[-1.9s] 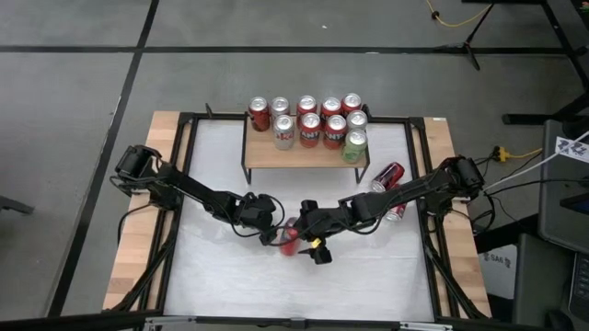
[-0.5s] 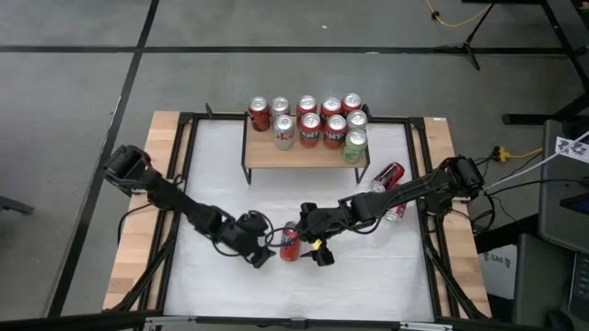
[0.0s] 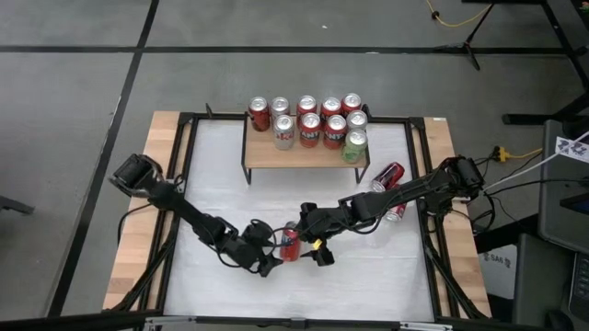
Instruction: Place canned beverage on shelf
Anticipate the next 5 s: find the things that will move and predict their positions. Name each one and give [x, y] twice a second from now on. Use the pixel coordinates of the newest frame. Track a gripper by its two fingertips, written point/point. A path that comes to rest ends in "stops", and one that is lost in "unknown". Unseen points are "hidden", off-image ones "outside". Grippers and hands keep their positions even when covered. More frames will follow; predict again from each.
robot's left gripper: [274, 245]/[284, 261] [276, 243]/[287, 258] [278, 233]/[289, 249] [279, 232]/[289, 249] [275, 227]/[284, 246] [277, 207]/[289, 224] [283, 211]/[293, 230] [280, 219]/[289, 239] [279, 226]/[286, 247] [279, 215]/[289, 235] [281, 210]/[292, 228]
robot's right gripper: [301, 258]/[295, 234] [301, 259]/[295, 235] [305, 267]/[296, 244] [306, 265]/[297, 242] [327, 269]/[320, 245] [323, 277]/[317, 252] [312, 265]/[309, 240] [310, 257]/[309, 233] [313, 254]/[312, 230] [319, 261]/[316, 236] [315, 265]/[312, 241]

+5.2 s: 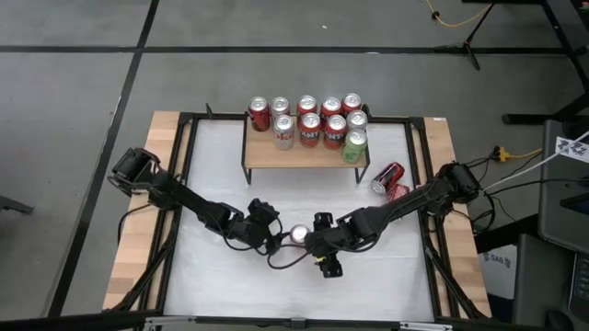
red soda can: [299, 236] [299, 238] [299, 238] [299, 238] [299, 238] [299, 238] [303, 216] [306, 194] [310, 172] [313, 163] [316, 154]
robot's left gripper: [281, 215]/[291, 234] [279, 227]/[286, 248] [277, 231]/[285, 252] [277, 230]/[285, 252] [277, 230]/[285, 252] [277, 230]/[285, 252] [277, 229]/[285, 250] [277, 228]/[285, 250] [278, 226]/[286, 248] stops
robot's right gripper: [314, 262]/[312, 237] [314, 256]/[312, 232] [304, 248]/[303, 222] [299, 248]/[299, 222] [297, 250]/[298, 226] [296, 249]/[298, 225] [296, 243]/[297, 225] [298, 234]/[299, 216] [309, 179]/[312, 162] [314, 157]/[317, 139] [315, 156]/[319, 138]

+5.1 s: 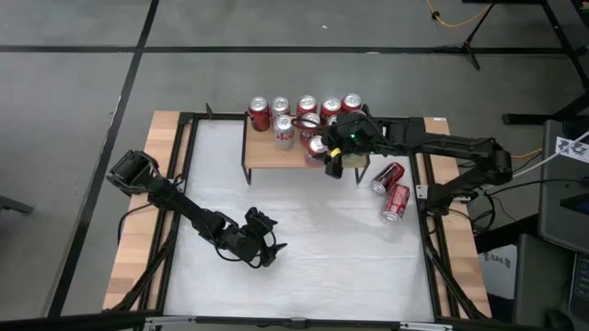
robot's right gripper: [314, 156]/[318, 138] [314, 156]/[318, 138] [314, 156]/[318, 138] [314, 155]/[320, 134] [314, 153]/[321, 131] [330, 153]/[336, 129] [355, 187]/[365, 162] [374, 201]/[392, 184] [390, 202]/[413, 199] [386, 206]/[407, 204] [383, 208]/[405, 208]

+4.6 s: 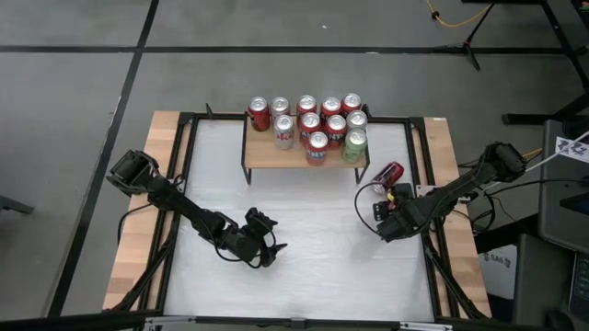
red Coca-Cola can: [397, 202] hidden hidden hidden [319, 242] [315, 238] [306, 233] [301, 230] [298, 226] [294, 220] [293, 220]
robot's left gripper: [279, 224]/[288, 244] [279, 224]/[288, 244] [279, 224]/[288, 244] [279, 224]/[288, 245] [281, 238]/[283, 261] [284, 237]/[285, 262] [281, 235]/[284, 257] [269, 217]/[271, 231] [272, 207]/[272, 217] [273, 203]/[270, 219] [281, 208]/[279, 226]
robot's right gripper: [385, 206]/[407, 204] [383, 208]/[405, 209] [375, 218]/[396, 218] [367, 223]/[385, 221] [327, 248]/[338, 240] [316, 244]/[325, 236] [308, 245]/[311, 231] [302, 243]/[303, 223] [300, 240]/[300, 216] [295, 232]/[296, 207] [294, 232]/[295, 208]

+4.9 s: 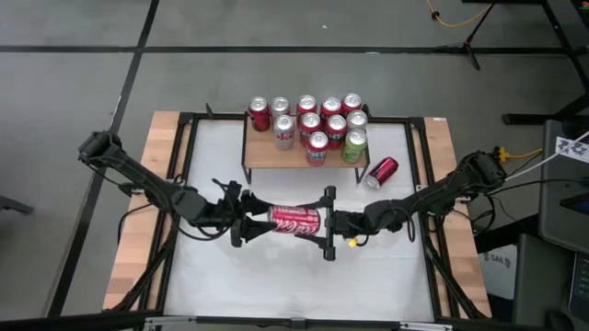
robot's left gripper: [278, 207]/[277, 224] [284, 207]/[282, 224] [291, 209]/[289, 226] [290, 215]/[288, 229] [290, 221]/[287, 235] [290, 221]/[287, 236] [290, 221]/[287, 235] [290, 222]/[287, 237] [288, 229]/[286, 245] [289, 228]/[286, 243] [289, 223]/[288, 239]

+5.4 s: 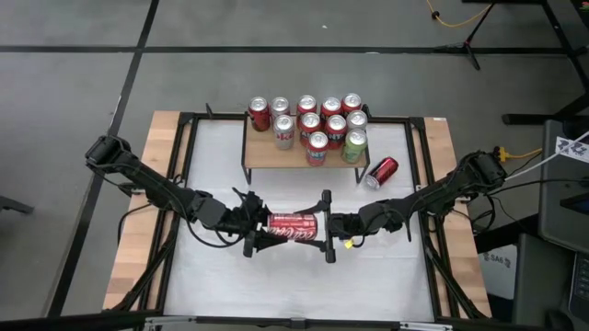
red Coca-Cola can: [292, 226] [291, 223] [292, 225] [292, 225] [295, 219] [286, 180] [283, 155] [285, 153] [282, 151] stops
robot's left gripper: [289, 223]/[288, 239] [289, 218]/[289, 233] [289, 217]/[289, 230] [289, 218]/[289, 231] [294, 214]/[294, 228] [278, 161]/[280, 178] [277, 145]/[277, 161] [279, 142]/[280, 159] stops
robot's right gripper: [295, 239]/[294, 215] [294, 238]/[294, 215] [294, 237]/[294, 214] [294, 238]/[294, 212] [308, 235]/[307, 207] [335, 225]/[335, 200] [334, 227]/[334, 201] [328, 216]/[329, 192] [320, 218]/[322, 195] stops

